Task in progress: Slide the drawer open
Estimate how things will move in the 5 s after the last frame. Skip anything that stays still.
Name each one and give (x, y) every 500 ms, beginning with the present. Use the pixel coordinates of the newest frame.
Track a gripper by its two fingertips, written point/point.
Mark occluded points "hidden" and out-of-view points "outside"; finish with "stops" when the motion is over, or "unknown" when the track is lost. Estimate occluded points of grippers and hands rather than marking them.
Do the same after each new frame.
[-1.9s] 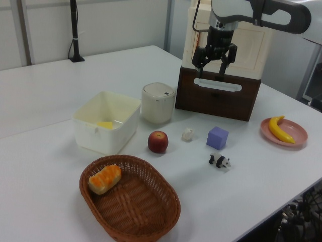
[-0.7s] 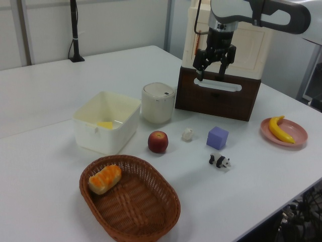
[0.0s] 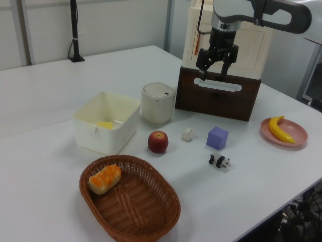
gripper: (223, 75)/(204, 79) (224, 65)/(212, 74) (218, 70)/(208, 81) (225, 70)/(218, 83) (223, 78)/(216, 91) (226, 82)/(219, 95) (224, 81)/(218, 93) (224, 82)/(217, 95) stops

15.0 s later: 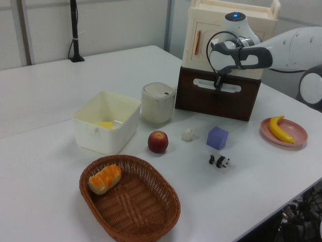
dark brown drawer with white handle: (218, 89) (218, 89) (218, 89) (218, 90) (218, 91) (217, 92) (217, 93) (217, 94) stops
gripper: (219, 88)/(218, 90) (219, 88)/(218, 90) (219, 89)/(218, 91) (219, 90)/(218, 92) (219, 92)/(218, 94) (218, 93)/(217, 95) (217, 96)/(217, 98) (217, 98)/(216, 100) (216, 99)/(215, 101) (215, 100)/(215, 102) (213, 100)/(212, 103)

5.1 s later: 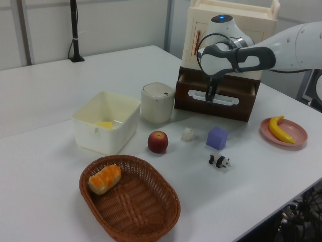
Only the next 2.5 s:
gripper: (212, 100)/(210, 104) (212, 95)/(207, 108) (207, 91)/(202, 104) (197, 87)/(188, 100) (206, 82)/(188, 89) (228, 75)/(208, 77)

